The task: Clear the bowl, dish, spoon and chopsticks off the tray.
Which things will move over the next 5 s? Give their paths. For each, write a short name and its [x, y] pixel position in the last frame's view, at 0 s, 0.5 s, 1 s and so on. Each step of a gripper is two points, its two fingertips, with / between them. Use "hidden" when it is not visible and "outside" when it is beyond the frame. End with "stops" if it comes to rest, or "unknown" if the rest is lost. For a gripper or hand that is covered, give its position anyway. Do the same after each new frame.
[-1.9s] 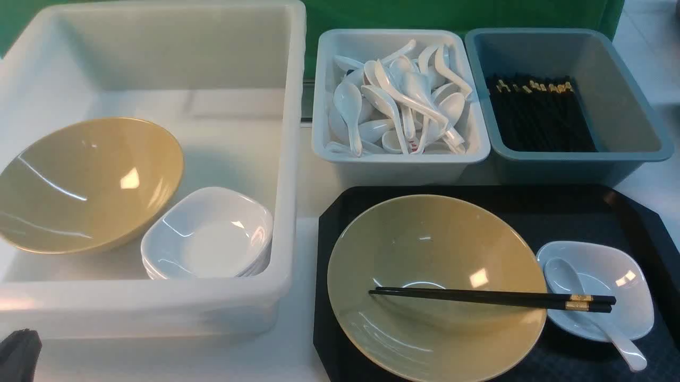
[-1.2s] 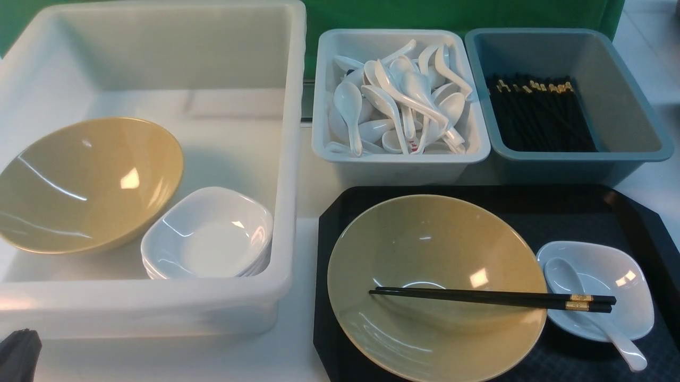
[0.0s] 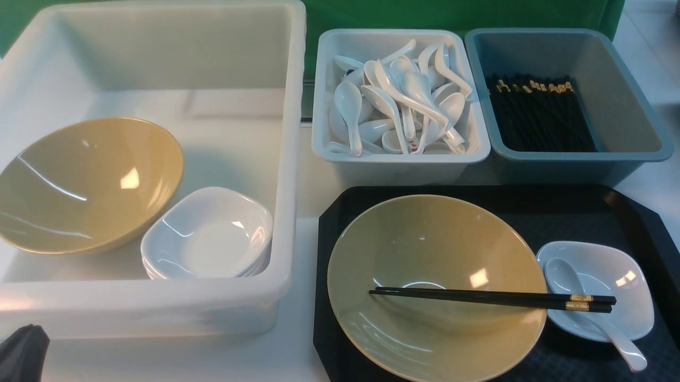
black chopstick with gold band: [495, 295] [495, 295] [495, 295] [495, 295] [495, 295] [496, 296] [490, 277] [505, 173] [543, 63] [538, 104] hidden
black chopstick with gold band: [491, 299] [491, 299] [491, 299] [491, 299] [491, 299] [491, 299] [491, 294] [491, 286] stops
robot's left gripper: [37, 341]/[37, 341] [60, 307]/[60, 307] [58, 285]/[58, 285] [39, 309]/[39, 309] [164, 376]/[164, 376] [178, 359]/[178, 359] [175, 328]/[175, 328] [194, 302]/[194, 302] [246, 250]/[246, 250] [236, 269]/[236, 269] [149, 325]/[149, 325]
robot's right gripper: outside outside outside outside [565, 276]/[567, 263] [473, 309]/[475, 266] [477, 306]/[477, 288] [475, 172]/[478, 166] outside [545, 66]/[581, 66] [481, 10]/outside

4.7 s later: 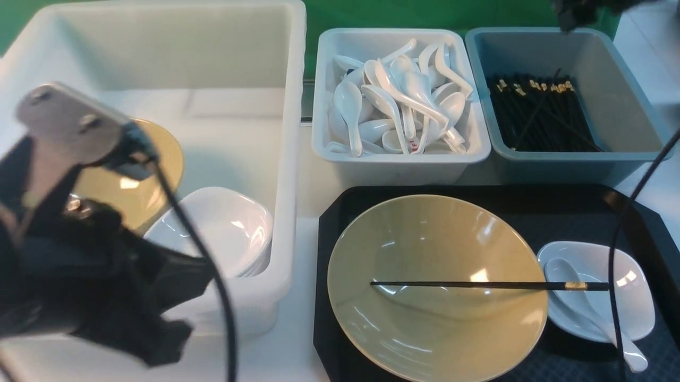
black chopstick with gold band: [491, 285] [491, 285] [491, 285] [495, 253] [521, 117] [543, 55] [533, 110] stops
white soup spoon: [593, 312] [593, 312] [593, 312] [593, 312] [593, 312] [593, 312] [593, 312] [593, 312] [593, 312] [593, 318] [608, 294]
small white dish: [594, 291] [594, 291] [594, 291] [594, 291] [594, 291] [594, 291] [594, 291] [594, 291] [594, 291] [591, 299] [590, 305]
robot's left gripper: [204, 277]/[204, 277] [147, 354]/[147, 354] [151, 365]/[151, 365] [155, 354]/[155, 354] [166, 313]/[166, 313] [213, 283]/[213, 283] [164, 274]/[164, 274] [246, 298]/[246, 298] [260, 322]/[260, 322] [272, 315]/[272, 315] [273, 316]/[273, 316]
robot's right gripper: [561, 23]/[607, 8] [420, 129]/[442, 92] [464, 294]/[462, 252] [462, 290]/[462, 284] [492, 118]/[496, 112] [533, 34]/[542, 34] [552, 58]/[597, 45] [568, 266]/[613, 244] [591, 308]/[635, 290] [575, 318]/[616, 301] [586, 326]/[604, 318]

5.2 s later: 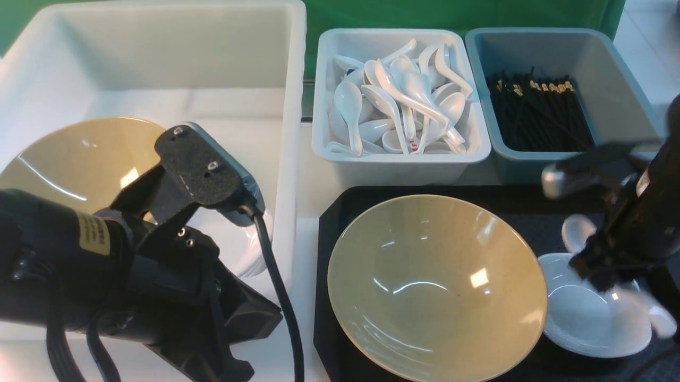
white soup spoon: [617, 275] [512, 149] [421, 65] [404, 101] [402, 102] hidden hidden hidden [402, 102] stops
large tan bowl: [437, 288] [437, 288] [437, 288] [437, 288] [437, 288] [363, 258] [241, 210] [119, 162] [84, 169] [94, 175] [96, 174]
robot's left gripper: [271, 321]/[271, 321] [248, 365]/[248, 365] [250, 372]/[250, 372] [285, 223]/[290, 227] [356, 201]/[384, 230] [383, 245]/[391, 251] [245, 95]/[246, 95] outside outside/[2, 175] outside [268, 143]/[311, 153]
robot's right gripper: [597, 282]/[617, 274] [496, 64]/[515, 59] [399, 66]/[420, 60] outside [591, 135]/[607, 119] [658, 153]/[674, 134] [530, 97]/[536, 88] [343, 164]/[344, 159] [407, 172]/[408, 166] [441, 136]/[442, 131] [521, 151]/[523, 146]

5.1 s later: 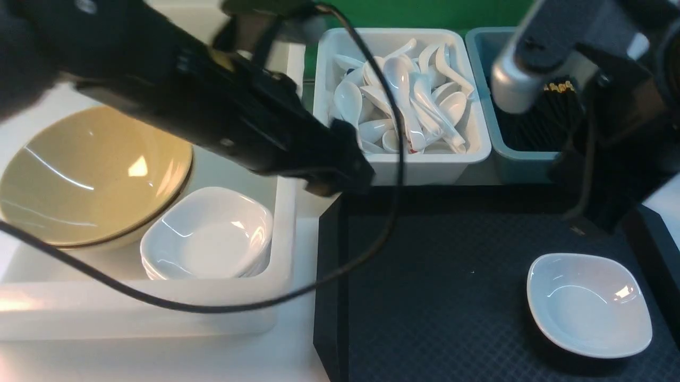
small white dish: [590, 305] [590, 305] [567, 274] [528, 224] [243, 176] [188, 210] [195, 228] [199, 230] [204, 231] stops
robot's left gripper: [319, 165]/[362, 179] [486, 256]/[525, 284] [524, 261]/[557, 283] [512, 210]/[513, 211] [168, 113]/[169, 114] [145, 186]/[149, 186] [108, 162]/[164, 172] [95, 187]/[107, 189] outside outside outside
robot's right gripper: [558, 176]/[561, 171] outside outside outside [530, 207]/[531, 201] [383, 250]/[385, 244] [436, 262]/[437, 256] [447, 248]/[448, 242] [450, 206]/[452, 201] [543, 201]/[546, 195] [566, 281]/[569, 275]

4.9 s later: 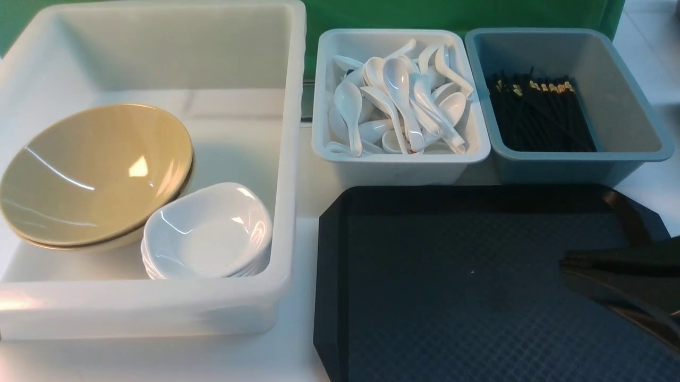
robot's left gripper: outside outside outside outside outside outside [20, 327]/[20, 327] [37, 343]/[37, 343] stops
robot's right gripper: [566, 276]/[568, 270] [585, 243]/[587, 239] outside outside stops

